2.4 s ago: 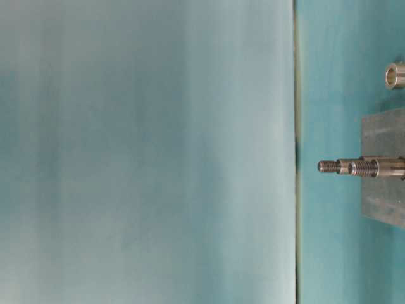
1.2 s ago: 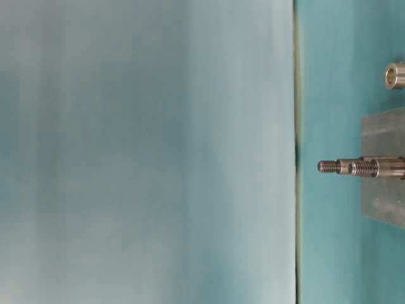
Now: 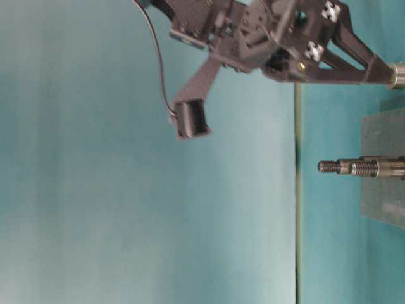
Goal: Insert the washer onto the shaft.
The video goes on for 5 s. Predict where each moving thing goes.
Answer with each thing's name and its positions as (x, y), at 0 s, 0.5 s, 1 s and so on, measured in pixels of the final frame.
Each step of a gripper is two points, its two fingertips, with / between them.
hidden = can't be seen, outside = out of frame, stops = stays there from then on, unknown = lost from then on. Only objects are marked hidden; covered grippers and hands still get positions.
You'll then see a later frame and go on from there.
small metal washer: (396, 75) (396, 75) (397, 77) (366, 110) (334, 143) (311, 170) (326, 169) (343, 168) (356, 167) stops
robot's right gripper: (389, 81)/(355, 83) outside/(377, 81) outside/(390, 81) (367, 91)/(353, 91) (309, 151)/(297, 150) (315, 175)/(303, 173) (318, 171)/(305, 169) (333, 174)/(320, 172) (352, 188)/(324, 177) (355, 178)/(330, 167) (370, 176)/(343, 169)

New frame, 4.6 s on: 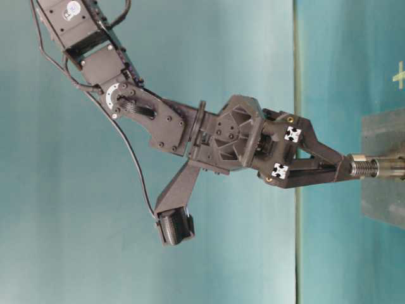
large metal washer: hidden hidden hidden hidden hidden hidden hidden (368, 94) (361, 125) (354, 156) (363, 169)
robot's right gripper: (355, 178)/(330, 168) (364, 175)/(338, 167) (354, 129)/(331, 124) outside/(389, 76) outside outside outside (360, 111)/(348, 108) (354, 171)/(341, 165) (353, 173)/(339, 168) (366, 178)/(351, 173)

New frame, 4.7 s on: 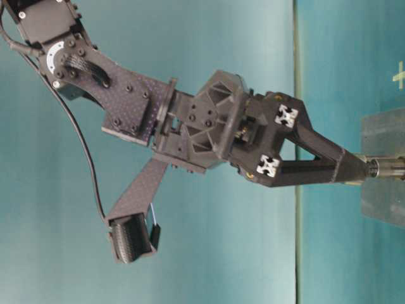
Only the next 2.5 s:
large metal washer: (353, 169) (371, 169) (389, 169) (396, 168) stops
robot's right gripper: (358, 178)/(343, 173) (366, 179)/(351, 174) (391, 184)/(353, 170) (385, 192)/(352, 173) outside/(374, 170) (308, 166)/(290, 153)

